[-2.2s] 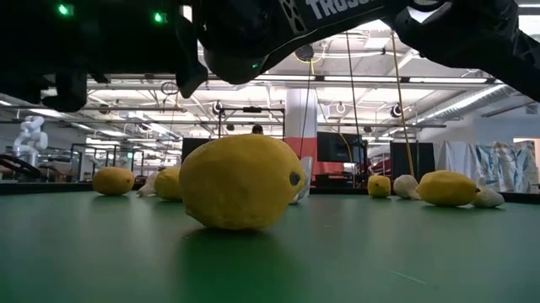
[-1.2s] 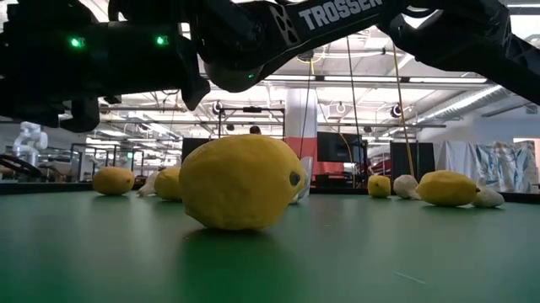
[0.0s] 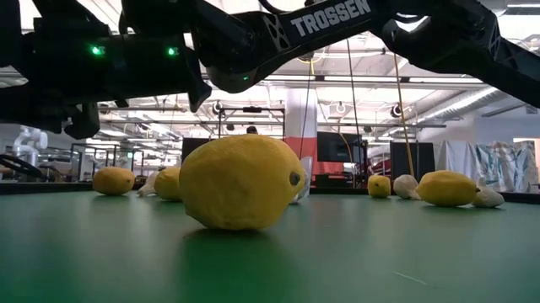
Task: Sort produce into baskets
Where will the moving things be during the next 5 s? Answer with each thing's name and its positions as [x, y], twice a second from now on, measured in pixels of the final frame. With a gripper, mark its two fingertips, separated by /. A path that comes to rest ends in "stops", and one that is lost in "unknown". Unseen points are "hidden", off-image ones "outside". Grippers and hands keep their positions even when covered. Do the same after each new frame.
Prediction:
robot's left gripper: outside outside outside outside outside outside outside [70, 42]/[45, 8] [183, 98]/[163, 87] [192, 159]/[163, 159] [192, 177]/[162, 180]
robot's right gripper: outside outside outside outside outside/[105, 45] outside/[205, 12] outside/[212, 5] outside/[324, 4] outside/[376, 0] outside/[360, 27] [354, 31]/[354, 32]

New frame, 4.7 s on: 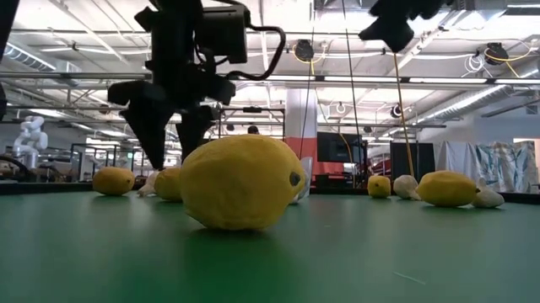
yellow lemon: [178, 183] [178, 183] [178, 183] [195, 155] [248, 118] hidden hidden hidden hidden hidden hidden
robot's left gripper: [190, 168]/[159, 170] [186, 183]/[152, 186] [190, 188]/[163, 192] [199, 160]/[189, 160] [246, 121]/[255, 117] [246, 156]/[258, 152] [245, 158]/[259, 153] [252, 140]/[268, 133] [198, 101]/[203, 92] [128, 124]/[115, 118] [132, 156]/[106, 159]
robot's right gripper: [369, 18]/[360, 38] [348, 30]/[348, 31] [342, 35]/[342, 35] [343, 36]/[343, 36] [341, 49]/[341, 49] [337, 58]/[337, 58] [349, 85]/[349, 86] [349, 85]/[349, 85] [352, 84]/[352, 84] [345, 76]/[345, 76] [345, 75]/[345, 75]

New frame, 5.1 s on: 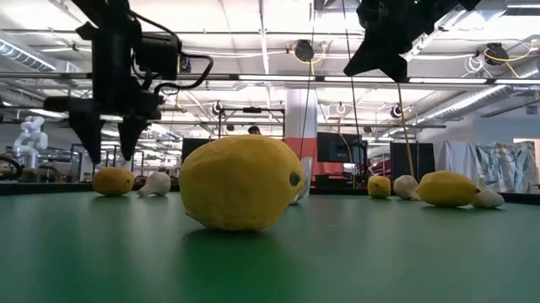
yellow lemon: [113, 181] [113, 181] [120, 173] [160, 153] [234, 133] hidden hidden hidden hidden hidden hidden
robot's left gripper: [127, 160]/[99, 163] [123, 179]/[96, 186] [120, 181]/[99, 188] [162, 139]/[155, 141] [233, 131]/[239, 129] [255, 158]/[264, 157] [259, 164]/[271, 163] [259, 135]/[271, 132] [293, 97]/[291, 89] [363, 91]/[365, 88] [428, 156]/[438, 166]
robot's right gripper: [345, 75]/[345, 75] [342, 74]/[342, 74] [339, 78]/[339, 78] [339, 78]/[339, 78] [338, 81]/[338, 81] [340, 83]/[340, 83] [343, 86]/[343, 86] [348, 90]/[348, 90] [396, 71]/[396, 71] [501, 67]/[501, 67] [527, 62]/[527, 62]

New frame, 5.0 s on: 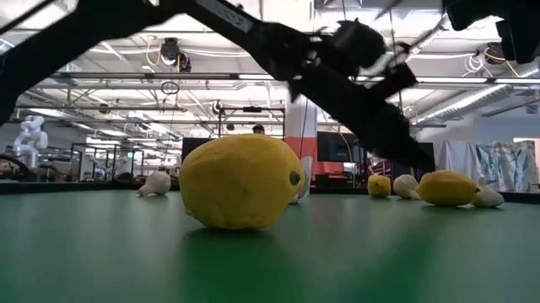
yellow lemon: [447, 189] [447, 189] [449, 189] [447, 181] [382, 137] [281, 130] [246, 141] hidden hidden hidden hidden
robot's left gripper: [423, 154]/[434, 163] [448, 163]/[460, 173] [449, 194]/[463, 205] [450, 193]/[462, 199] [383, 143]/[388, 140] [277, 138]/[282, 136] [244, 148]/[255, 145] [243, 131]/[255, 125] [252, 41]/[245, 17] outside [252, 18]/outside
robot's right gripper: [527, 64]/[527, 64] [528, 57]/[528, 57] [525, 55]/[525, 55] [522, 56]/[522, 56] [494, 63]/[494, 63] [446, 65]/[446, 65] [443, 65]/[443, 65] [442, 65]/[442, 65] [399, 40]/[399, 40] outside outside

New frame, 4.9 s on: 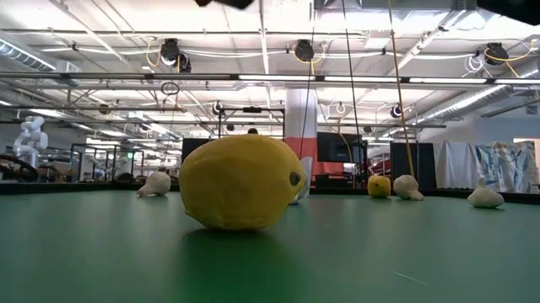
yellow lemon: [241, 182] [241, 182] [241, 182] [252, 141] [262, 100] [268, 79] [258, 136] [278, 142] hidden hidden hidden
robot's left gripper: [248, 7]/outside [259, 146]/[197, 133] [268, 203]/[212, 224] [258, 201]/[223, 211] [304, 31]/[308, 13] [274, 90]/[275, 88] [258, 142]/[263, 139] [280, 149]/[286, 143] [274, 158]/[285, 152] [280, 144]/[293, 135] [277, 105]/[289, 95]
robot's right gripper: outside outside outside outside outside [370, 45]/[370, 45] [329, 71]/[329, 71] [331, 90]/[331, 90] [338, 102]/[338, 102] [354, 115]/[354, 115] [361, 144]/[370, 147]

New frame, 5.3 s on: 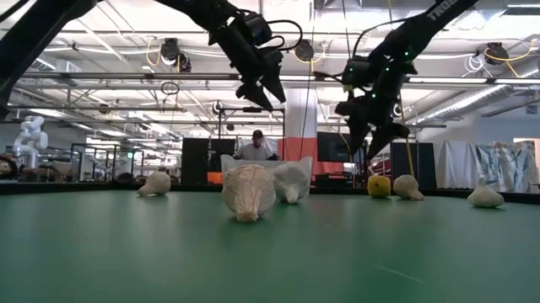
yellow lemon: [379, 186] [379, 186] [379, 186] [378, 186] [377, 185] [351, 171] [313, 156] [274, 141] hidden hidden hidden
robot's left gripper: [273, 109]/[284, 100] [269, 111]/[279, 103] [269, 111]/[279, 103] [261, 116]/[271, 108] [225, 109]/[234, 101] [211, 108]/[220, 98] [222, 135]/[232, 124] [229, 131]/[236, 117] [226, 129]/[232, 115] [203, 121]/[210, 110] [167, 146]/[183, 138]
robot's right gripper: [352, 156]/[367, 160] [358, 164]/[382, 167] [364, 187]/[392, 187] [365, 193]/[391, 192] [369, 192]/[385, 192] [337, 161]/[351, 164] [282, 121]/[294, 128] [258, 135]/[270, 142] [252, 133]/[271, 144] [268, 106]/[285, 122] [294, 70]/[308, 90]

